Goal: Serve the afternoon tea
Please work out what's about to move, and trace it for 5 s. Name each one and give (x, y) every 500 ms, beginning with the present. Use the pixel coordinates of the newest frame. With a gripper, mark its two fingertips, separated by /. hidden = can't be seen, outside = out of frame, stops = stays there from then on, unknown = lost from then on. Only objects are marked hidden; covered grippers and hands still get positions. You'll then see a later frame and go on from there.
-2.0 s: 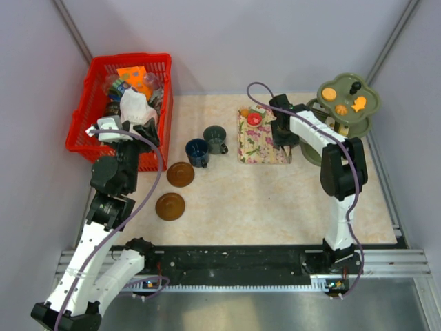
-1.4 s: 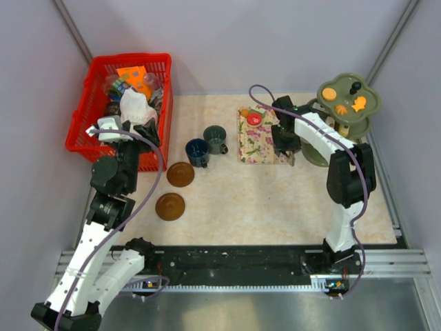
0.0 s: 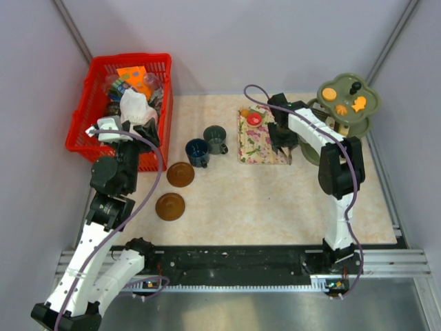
metal tongs: (281, 140) (285, 136) (302, 126) (326, 114) (335, 107) (333, 105) (333, 104) (332, 104) (322, 104) (305, 105) (292, 114)
round orange biscuit: hidden (276, 119) hidden hidden hidden hidden hidden hidden hidden hidden (341, 88)
robot's right gripper: (277, 153)/(288, 151) (280, 148)/(288, 147) (287, 123)/(297, 122) (318, 111)/(329, 111) (332, 113)/(344, 114) (330, 113)/(342, 114) (332, 112)/(345, 113) (331, 110)/(345, 111) (328, 106)/(342, 107) (308, 104)/(323, 104) (282, 121)/(296, 118)

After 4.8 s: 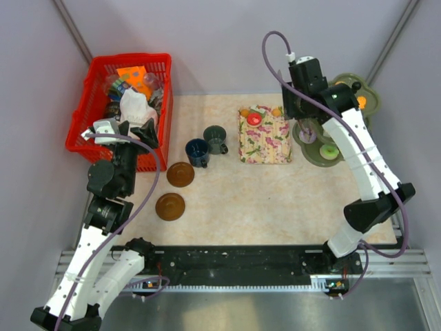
metal tongs: (295, 105) (287, 127) (282, 138) (281, 143) (282, 152) (285, 163) (287, 171) (287, 175) (286, 174) (284, 169) (283, 169)
robot's right gripper: (290, 112)/(304, 110) (277, 137)/(290, 135) (277, 149)/(289, 147) (274, 149)/(286, 146) (280, 168)/(291, 167) (283, 176)/(294, 175) (282, 180)/(293, 179) (282, 184)/(293, 184) (281, 185)/(293, 184) (277, 176)/(289, 175) (277, 177)/(290, 176)

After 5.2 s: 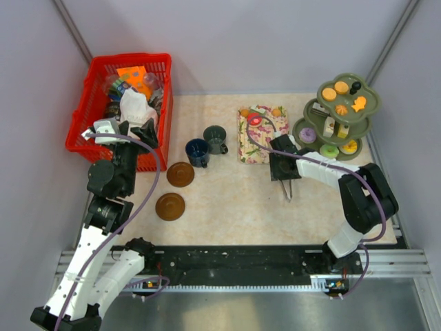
brown saucer: (170, 206) (170, 206) (170, 206) (170, 206) (170, 206) (170, 206) (170, 206) (170, 206) (170, 206) (180, 205) (223, 202)
robot's left gripper: (127, 122)/(150, 119) (127, 122)/(150, 119) (127, 122)/(150, 119) (128, 122)/(151, 119) (137, 115)/(158, 112) (170, 159)/(189, 158) (178, 198)/(195, 198) (173, 206)/(189, 205) (173, 208)/(189, 206) (177, 205)/(190, 205) (237, 200)/(245, 202)
robot's right gripper: (277, 178)/(290, 176) (276, 178)/(290, 177) (273, 179)/(290, 178) (275, 169)/(296, 169) (267, 173)/(288, 174) (269, 172)/(289, 171) (277, 175)/(298, 174) (278, 173)/(298, 173) (279, 173)/(300, 173) (279, 172)/(300, 172) (289, 169)/(310, 172)

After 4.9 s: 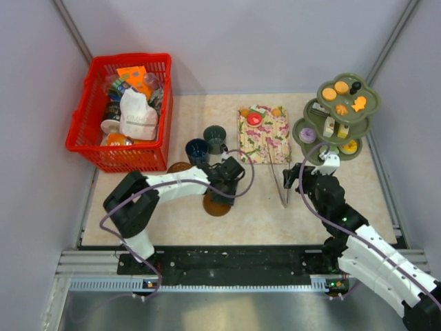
metal tongs: (281, 172) (281, 172) (281, 172) (281, 172) (281, 172) (281, 172) (281, 172) (275, 152) (272, 151) (273, 156) (274, 156)
brown saucer: (217, 202) (244, 201) (247, 201) stops
robot's left gripper: (222, 203)/(230, 204) (234, 189)/(250, 192) (225, 196)/(240, 198) (219, 184)/(235, 184) (159, 115)/(186, 114) (133, 126)/(162, 122) (127, 123)/(156, 118) (124, 123)/(154, 118) stops
robot's right gripper: (285, 170)/(306, 172) (293, 169)/(315, 173) (286, 175)/(307, 178) (273, 180)/(292, 180) (276, 186)/(295, 186) (287, 184)/(296, 185) (286, 186)/(289, 186) (281, 162)/(282, 162) (277, 160)/(278, 160) (270, 152)/(283, 153) (232, 189)/(248, 184)

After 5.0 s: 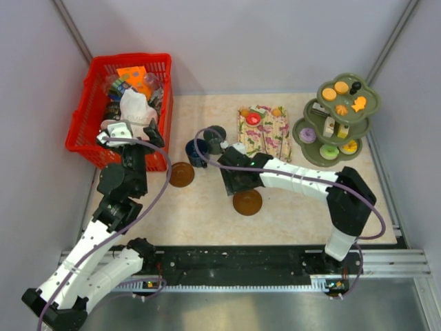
brown saucer: (247, 201) (259, 203) (270, 204) (313, 206) (329, 202) (336, 197) (343, 192) (344, 191) (347, 187) (353, 184) (356, 183)
robot's right gripper: (231, 190)/(247, 186) (231, 203)/(243, 200) (249, 205)/(257, 204) (306, 199)/(313, 203) (333, 188)/(338, 194) (341, 179)/(345, 185) (345, 170)/(353, 181) (331, 190)/(337, 201) (331, 188)/(334, 196) (344, 184)/(346, 192) (328, 168)/(336, 175)

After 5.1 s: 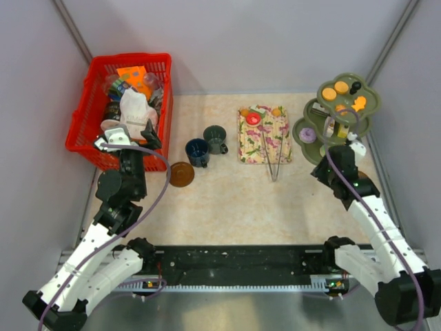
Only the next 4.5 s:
dark green mug: (215, 139) (215, 139) (215, 139) (215, 139) (215, 139) (220, 140) (233, 144) (271, 156) (314, 168) hidden
robot's right gripper: (317, 169)/(326, 175) (266, 161)/(279, 160) (235, 153)/(245, 149) (225, 155)/(232, 151) (222, 152)/(226, 150) (224, 153)/(226, 152) (237, 151)/(240, 150) (275, 168)/(278, 167) (318, 179)/(322, 180) (346, 191)/(349, 193)

